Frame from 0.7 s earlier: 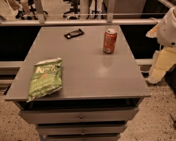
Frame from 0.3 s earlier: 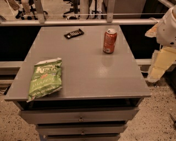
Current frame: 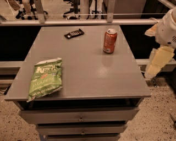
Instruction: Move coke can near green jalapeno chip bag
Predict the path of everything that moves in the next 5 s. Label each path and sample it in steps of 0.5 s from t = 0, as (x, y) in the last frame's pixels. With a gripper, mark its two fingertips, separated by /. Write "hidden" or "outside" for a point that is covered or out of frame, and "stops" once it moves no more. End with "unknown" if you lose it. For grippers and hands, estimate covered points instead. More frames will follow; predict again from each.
red coke can: (110, 41) (110, 41) (110, 41) (110, 41) (110, 41) (110, 40) (110, 39) (110, 37) (112, 32) (109, 29) (97, 36)
robot gripper with yellow fingers: (147, 76)/(145, 33) (138, 66)/(143, 29) (125, 58)/(135, 26) (112, 52)/(125, 24) (105, 50)/(119, 25) (101, 47)/(115, 26) (102, 42)/(113, 26) (103, 38)/(110, 26) (104, 31)/(111, 21) (102, 29)/(109, 17) (90, 36)/(97, 23)

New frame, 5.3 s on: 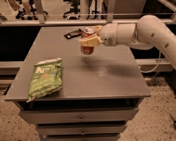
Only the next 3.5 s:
red coke can: (88, 41) (80, 48) (73, 55) (69, 58) stops
robot gripper with yellow fingers: (80, 42)/(87, 28) (72, 50)/(79, 36) (65, 57)/(71, 43) (60, 59)/(67, 45) (59, 59)/(66, 46) (58, 60)/(66, 46) (61, 64)/(73, 43) (64, 68)/(79, 40)

